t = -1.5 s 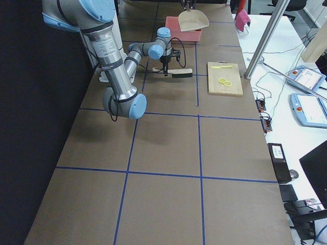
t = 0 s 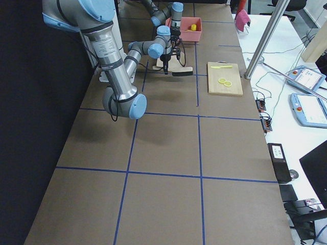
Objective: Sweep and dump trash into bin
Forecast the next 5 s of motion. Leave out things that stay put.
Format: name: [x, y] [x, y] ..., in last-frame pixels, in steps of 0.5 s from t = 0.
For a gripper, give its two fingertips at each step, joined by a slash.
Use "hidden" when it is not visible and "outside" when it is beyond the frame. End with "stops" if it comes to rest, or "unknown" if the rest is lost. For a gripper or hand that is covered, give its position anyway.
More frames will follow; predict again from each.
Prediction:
beige hand brush with black bristles: [175, 70] [175, 70] [175, 71] [177, 73] [180, 75] [184, 81] [182, 95] [177, 112] [172, 129] [168, 143] [164, 152]
robot's left gripper: [173, 52]/[169, 52] [174, 54]/[170, 54] [179, 52]/[168, 51] [187, 43]/[177, 43] [194, 21]/[186, 24] outside/[188, 4] outside stops
robot's right gripper: [166, 72]/[166, 74] [166, 72]/[166, 74] [166, 72]/[166, 74] [167, 73]/[167, 75] [170, 76]/[170, 78] [174, 82]/[174, 85] [177, 90]/[178, 93] [176, 109]/[177, 112] [161, 130]/[162, 134] [155, 144]/[155, 148] [153, 152]/[153, 156]

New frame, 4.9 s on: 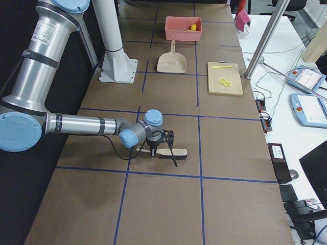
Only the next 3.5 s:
robot's right gripper: [154, 151]/[153, 155] [154, 148]/[154, 155] [157, 143]/[156, 158] [161, 157]/[162, 175] [163, 162]/[163, 180] [164, 161]/[164, 180] stops

